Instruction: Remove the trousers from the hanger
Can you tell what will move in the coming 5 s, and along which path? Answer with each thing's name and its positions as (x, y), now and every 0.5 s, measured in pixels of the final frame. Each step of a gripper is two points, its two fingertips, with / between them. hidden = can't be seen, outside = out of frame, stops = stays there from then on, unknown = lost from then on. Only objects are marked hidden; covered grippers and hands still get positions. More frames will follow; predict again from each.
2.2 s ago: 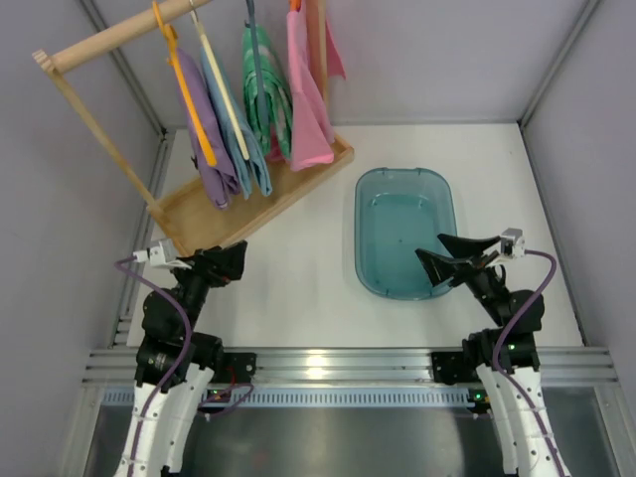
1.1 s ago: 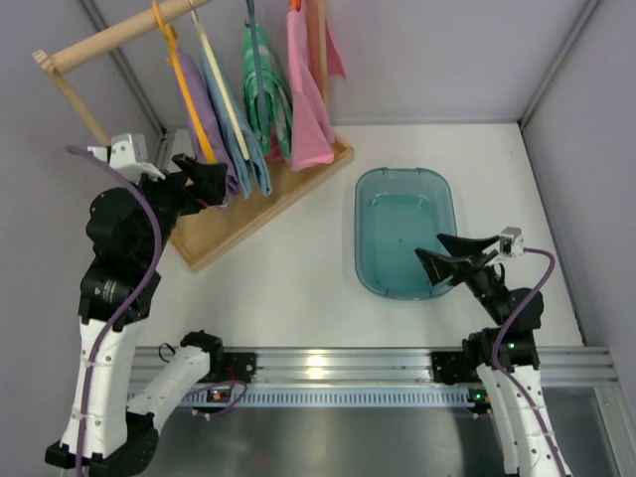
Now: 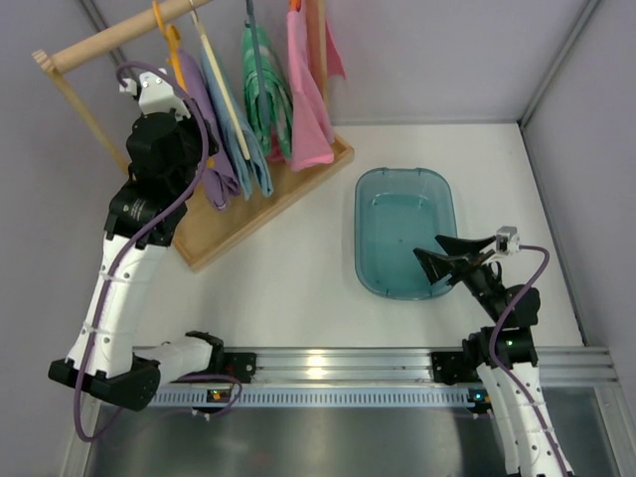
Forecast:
purple trousers: (209, 135) (209, 133) (208, 131) (207, 128) (204, 130) (186, 137) (178, 175) (201, 223) (232, 254) (261, 254) (286, 198)
orange plastic hanger: (187, 87) (187, 87) (187, 86) (185, 85) (180, 85) (154, 89) (136, 123) (167, 181) (210, 205) (241, 198) (263, 138)
robot's left gripper: (187, 125)/(206, 120) (181, 125)/(207, 121) (185, 118)/(200, 115) (184, 117)/(189, 116) (174, 111)/(179, 110) (153, 115)/(159, 114) (136, 157)/(143, 156) (159, 212)/(164, 212) (178, 249)/(183, 250) (198, 260)/(201, 262) (221, 179)/(224, 181)
robot's right gripper: (416, 247)/(436, 236) (416, 247)/(436, 236) (416, 247)/(436, 236) (416, 247)/(436, 236) (415, 247)/(435, 236) (415, 247)/(435, 236) (415, 247)/(435, 236) (415, 246)/(435, 236) (414, 245)/(434, 236) (412, 244)/(431, 233) (420, 206)/(444, 183)

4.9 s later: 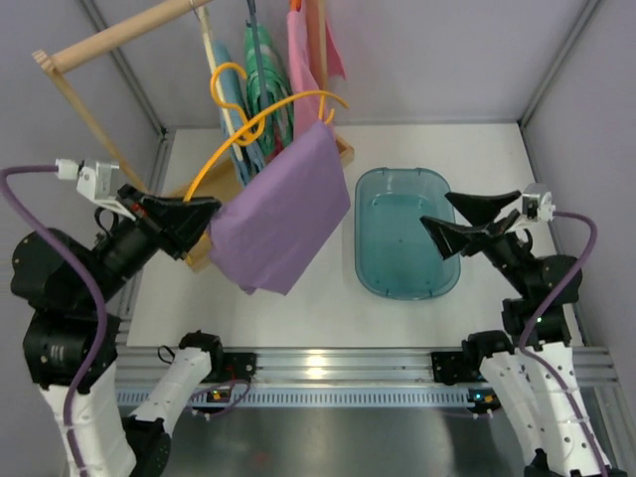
purple trousers: (283, 213) (292, 157) (335, 165) (362, 165) (346, 160) (338, 158) (347, 155) (345, 154) (342, 153) (340, 152) (355, 154)
orange plastic hanger: (258, 150) (278, 102) (331, 101) (356, 110) (345, 104) (338, 101) (340, 99) (338, 97) (336, 95) (335, 95) (343, 100)
robot's left gripper: (213, 195)/(217, 197) (240, 134)/(242, 134) (304, 130)/(307, 131) (331, 138)/(336, 139) (323, 132)/(328, 133) (318, 130)/(323, 131) (318, 130)/(323, 131) (317, 130)/(322, 131) (311, 128)/(316, 129) (311, 128)/(316, 129) (306, 125)/(311, 126)
robot's right gripper: (421, 215)/(444, 193) (380, 186)/(407, 161) (321, 201)/(353, 168) (307, 203)/(345, 177) (321, 204)/(359, 177) (318, 225)/(348, 197) (321, 219)/(354, 193) (327, 203)/(350, 189) (320, 206)/(353, 186) (325, 193)/(338, 186) (381, 170)/(381, 170)

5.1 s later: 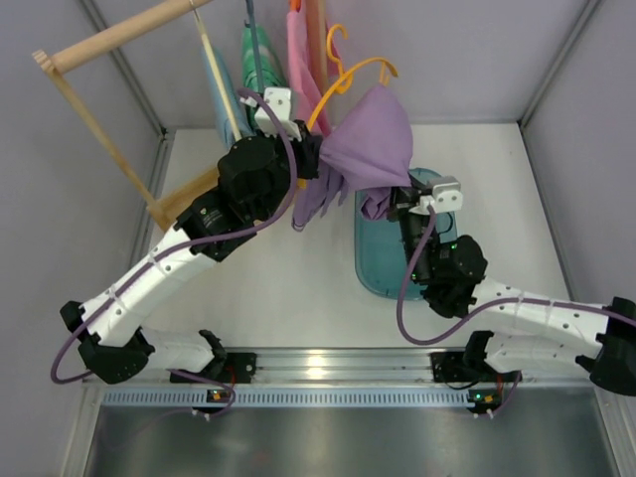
purple trousers: (360, 155) (377, 145) (387, 129) (386, 135) (380, 163) (357, 178) (352, 173) (369, 170) (361, 160) (360, 158) (354, 156)
orange plastic hanger: (345, 101) (362, 93) (369, 78) (370, 82) (368, 104) (348, 116) (352, 114) (369, 115) (362, 106) (361, 103) (356, 98)
robot's left gripper: (313, 130)/(319, 131) (330, 126)/(335, 126) (342, 118)/(346, 118) (330, 119)/(334, 118) (339, 135)/(343, 136) (324, 138)/(329, 139) (334, 139)/(339, 140) (350, 139)/(356, 141) (343, 133)/(349, 135) (343, 133)/(349, 135) (337, 129)/(342, 131)
robot's right gripper: (397, 164)/(397, 164) (411, 129)/(411, 129) (406, 100)/(406, 100) (395, 91)/(395, 91) (415, 176)/(415, 176) (411, 186)/(413, 185) (352, 210)/(389, 184) (338, 200)/(367, 181) (360, 185)/(367, 181) (341, 193)/(362, 179) (352, 202)/(386, 182)

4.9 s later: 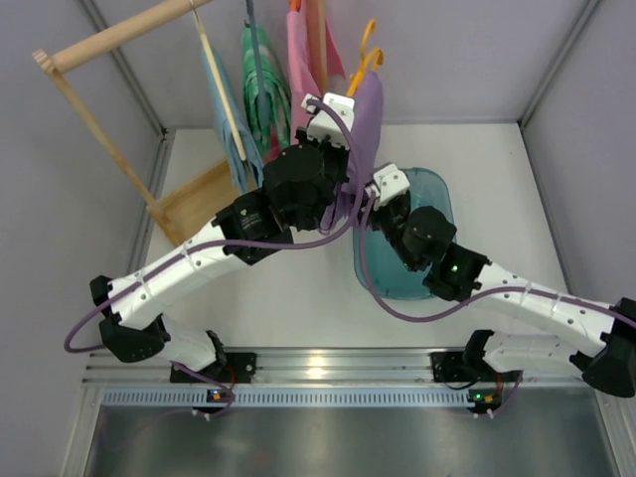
purple trousers: (354, 155) (355, 157) (361, 156) (372, 166) (372, 161) (370, 160) (374, 154) (386, 149) (402, 153) (423, 159) (426, 166)
orange plastic hanger: (356, 97) (356, 98) (361, 97) (373, 102) (376, 99) (375, 97) (365, 94) (352, 91) (359, 99) (366, 98) (372, 92)
robot's left gripper: (337, 129)/(342, 131) (337, 129)/(342, 130) (342, 129)/(347, 130) (351, 135)/(357, 137) (354, 133)/(359, 134) (355, 133)/(360, 134) (345, 129)/(351, 130) (332, 123)/(338, 124) (334, 127)/(340, 129) (332, 125)/(338, 126) (333, 116)/(339, 117)
robot's right gripper: (352, 191)/(375, 177) (370, 227)/(402, 207) (394, 220)/(415, 222) (386, 203)/(391, 220) (379, 186)/(380, 201) (370, 180)/(370, 192) (368, 182)/(368, 182) (421, 176)/(421, 176) (445, 169)/(445, 169) (486, 173)/(486, 173) (514, 201)/(514, 201)

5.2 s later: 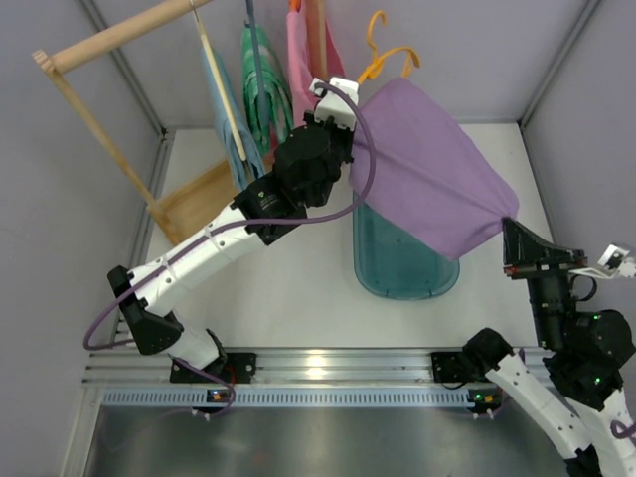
purple trousers: (428, 169) (383, 173) (358, 169) (360, 165) (356, 155) (357, 148) (360, 142) (386, 141) (408, 149) (471, 142) (481, 168)
orange plastic hanger: (375, 89) (360, 96) (362, 95) (359, 90) (352, 81) (347, 74) (342, 69) (352, 77) (362, 96) (328, 97) (316, 97)
robot's left gripper: (340, 111)/(345, 112) (339, 115)/(344, 117) (344, 119)/(349, 120) (343, 119)/(349, 120) (341, 110)/(347, 110) (339, 108)/(345, 109) (334, 105)/(340, 106) (330, 109)/(337, 109) (339, 125)/(345, 126) (330, 124)/(336, 125) (310, 130)/(315, 130)
robot's right gripper: (506, 215)/(506, 215) (425, 226)/(447, 228) (379, 211)/(408, 191) (320, 229)/(354, 198) (318, 215)/(360, 198) (320, 209)/(358, 198) (358, 191)/(368, 189) (409, 176)/(409, 176) (469, 170)/(469, 170) (539, 117)/(539, 117) (489, 105)/(489, 105)

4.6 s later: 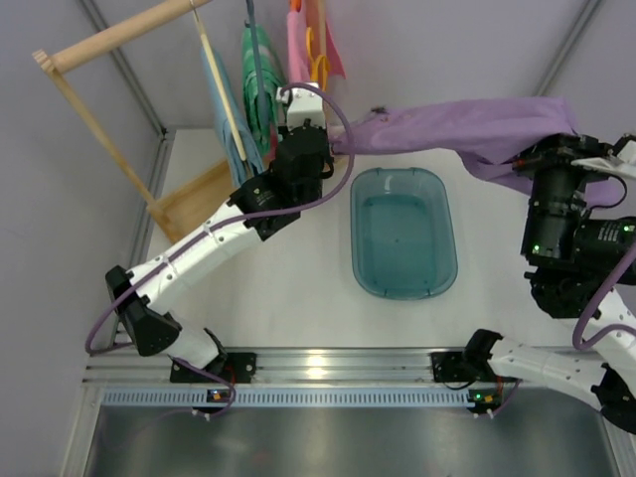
purple trousers: (492, 138) (476, 179) (406, 193) (438, 189) (415, 217) (387, 233) (374, 245) stops
orange plastic hanger: (315, 95) (317, 98) (318, 100) (320, 100) (320, 98) (322, 98) (325, 98) (327, 98) (328, 98) stops
robot's right gripper: (542, 108)/(542, 108) (471, 109)/(471, 109) (416, 152)/(416, 152) (461, 132)/(461, 132) (414, 158)/(414, 158) (386, 181)/(386, 181) (389, 221)/(389, 221) (380, 260)/(412, 236) (381, 237)/(418, 222) (376, 221)/(410, 219) (399, 246)/(399, 246)

